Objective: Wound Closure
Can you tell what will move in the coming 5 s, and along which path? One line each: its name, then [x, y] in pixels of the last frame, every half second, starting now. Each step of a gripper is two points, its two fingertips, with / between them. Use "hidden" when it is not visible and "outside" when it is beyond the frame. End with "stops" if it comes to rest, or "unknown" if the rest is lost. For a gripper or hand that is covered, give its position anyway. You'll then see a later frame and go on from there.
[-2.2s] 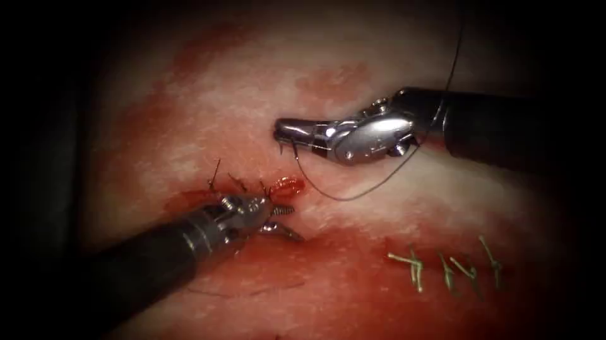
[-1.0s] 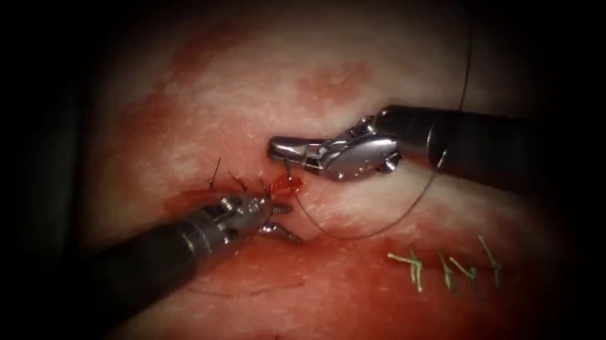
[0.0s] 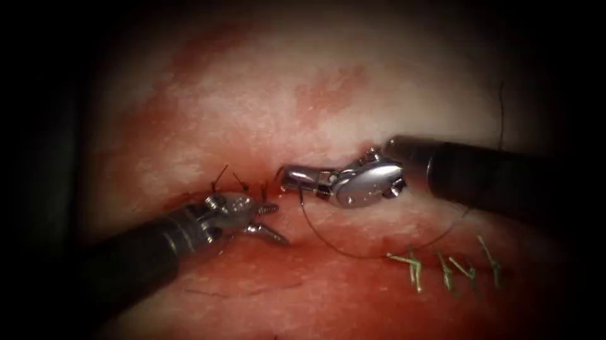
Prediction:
curved suture needle: [286, 180] [280, 187] [276, 192] [276, 194] [281, 187] [282, 185] [282, 188] [284, 198] [289, 192] [292, 178] [293, 176]
black suture thread: [418, 248] [415, 223] [401, 199] [370, 178] [392, 160] [388, 148] [374, 139] [362, 138] [375, 137] [391, 126] [386, 121]
right gripper: [283, 171]/[281, 180] [276, 176]/[275, 186] [271, 180]/[270, 191] [269, 181]/[268, 195] [275, 174]/[273, 191] [276, 173]/[274, 190] [275, 176]/[272, 191] [276, 191]/[275, 203] [280, 182]/[281, 195] [281, 166]/[282, 178] [281, 164]/[281, 177]

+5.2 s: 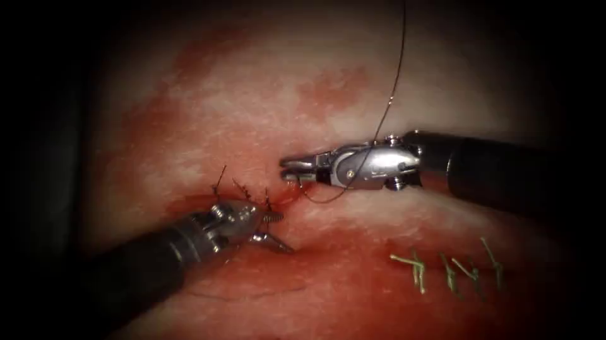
curved suture needle: [294, 176] [294, 172] [296, 169] [293, 161] [291, 155] [292, 154] [293, 151] [287, 149] [283, 149] [284, 154] [287, 159]
black suture thread: [383, 119] [392, 117] [381, 106] [352, 95] [334, 87] [342, 86] [349, 78] [325, 62] [304, 52] [298, 53] [299, 55]
right gripper: [280, 163]/[281, 177] [281, 160]/[282, 173] [281, 156]/[282, 169] [277, 146]/[278, 159] [275, 135]/[275, 148] [276, 134]/[276, 148] [276, 128]/[277, 142] [271, 118]/[271, 131] [267, 112]/[266, 124] [267, 116]/[266, 127] [272, 122]/[270, 133]

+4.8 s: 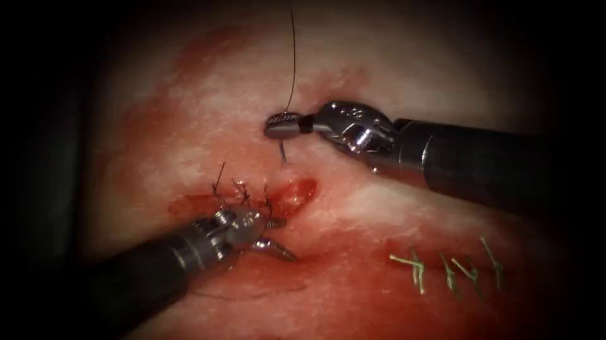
curved suture needle: [284, 159] [292, 161] [291, 172] [294, 186] [286, 179] [287, 172] [287, 176] stops
black suture thread: [294, 56] [306, 54] [296, 66] [310, 69] [271, 69] [278, 59] [271, 61] [264, 64] [259, 66] stops
left gripper: [287, 223]/[297, 260] [287, 223]/[297, 260] [286, 224]/[296, 260] [286, 225]/[296, 261] [283, 225]/[294, 260] [283, 226]/[294, 261] [280, 222]/[288, 265] [277, 219]/[282, 269] [278, 212]/[281, 266] [292, 191]/[299, 233] [303, 190]/[308, 217]
right gripper: [266, 122]/[264, 132] [280, 123]/[278, 133] [277, 138]/[275, 148] [281, 155]/[279, 169] [273, 132]/[273, 168] [272, 127]/[271, 137] [286, 125]/[285, 141] [300, 123]/[300, 146] [312, 122]/[312, 151] [316, 128]/[315, 158] [317, 132]/[316, 163]

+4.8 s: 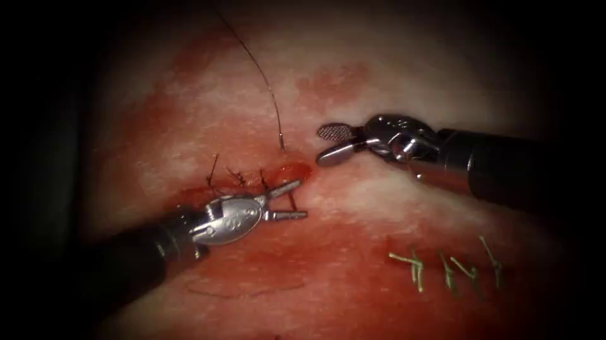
curved suture needle: [287, 176] [290, 186] [292, 201] [290, 172] [294, 141] [300, 146] [305, 159] [310, 171] [312, 178] stops
black suture thread: [259, 66] [259, 75] [259, 85] [270, 84] [297, 92] [301, 95] [298, 95] [297, 95] [298, 93] [298, 92] [302, 91]
left gripper: [301, 182]/[307, 214] [307, 202]/[310, 222] [310, 223]/[312, 234] [306, 200]/[307, 213] [311, 170]/[313, 183] [317, 175]/[318, 188] [322, 189]/[324, 201] [322, 199]/[324, 212] [301, 201]/[303, 213] [285, 197]/[287, 208] [283, 187]/[284, 194]
right gripper: [317, 130]/[316, 161] [316, 136]/[315, 166] [315, 139]/[314, 170] [325, 143]/[323, 168] [334, 149]/[333, 160] [320, 151]/[319, 158] [301, 151]/[300, 158] [285, 151]/[284, 157] [286, 147]/[285, 156] [285, 140]/[284, 152] [284, 135]/[283, 148]

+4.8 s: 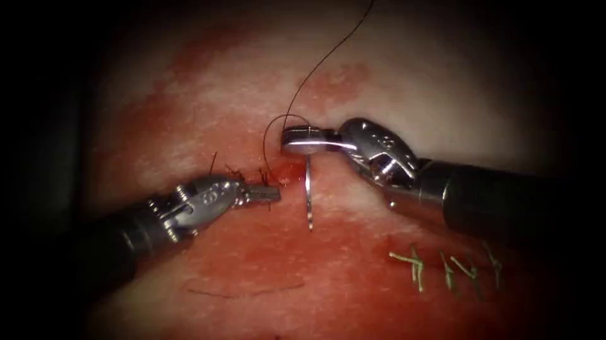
curved suture needle: [308, 179] [312, 182] [313, 184] [299, 167] [289, 160] [281, 160] [274, 168] [273, 176] [278, 175] [281, 170] [281, 166]
black suture thread: [298, 92] [309, 90] [284, 102] [326, 103] [322, 91] [317, 89] [328, 98] [348, 114] [352, 119] [351, 117] [347, 111]
left gripper: [279, 190]/[280, 197] [289, 182]/[289, 189] [282, 174]/[281, 180] [275, 178]/[273, 187] [275, 184]/[272, 193] [273, 184]/[267, 197] [270, 183]/[264, 200] [266, 181]/[265, 200] [253, 169]/[260, 203] [246, 166]/[255, 203] [258, 182]/[265, 206]
right gripper: [283, 134]/[282, 147] [286, 137]/[285, 149] [287, 138]/[286, 150] [276, 119]/[275, 135] [266, 112]/[265, 127] [259, 112]/[258, 126] [252, 123]/[251, 137] [249, 135]/[249, 150] [254, 136]/[254, 150] [260, 132]/[259, 147] [262, 128]/[261, 143]

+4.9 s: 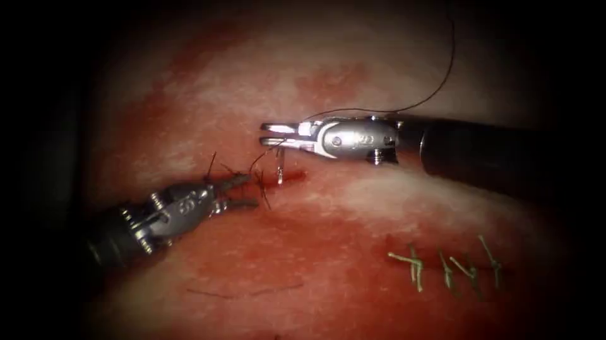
curved suture needle: [280, 165] [285, 168] [285, 169] [283, 169] [283, 170] [284, 172] [285, 174] [283, 182] [283, 184] [284, 188] [282, 204]
black suture thread: [346, 110] [353, 118] [343, 110] [334, 108] [331, 111] [330, 102] [324, 98] [333, 114] [327, 108] [319, 100] [313, 104]
left gripper: [250, 177]/[258, 203] [292, 204]/[296, 217] [299, 220]/[301, 228] [292, 224]/[294, 232] [288, 224]/[290, 232] [289, 223]/[290, 232] [289, 223]/[289, 230] [284, 227]/[285, 233] [282, 229]/[283, 235] [280, 227]/[281, 233] [276, 218]/[277, 226]
right gripper: [261, 127]/[260, 142] [263, 133]/[263, 147] [261, 132]/[262, 146] [260, 130]/[260, 144] [258, 131]/[259, 145] [257, 128]/[259, 142] [257, 128]/[258, 142] [255, 138]/[255, 150] [255, 141]/[255, 153] [255, 149]/[255, 160] [251, 169]/[251, 179]

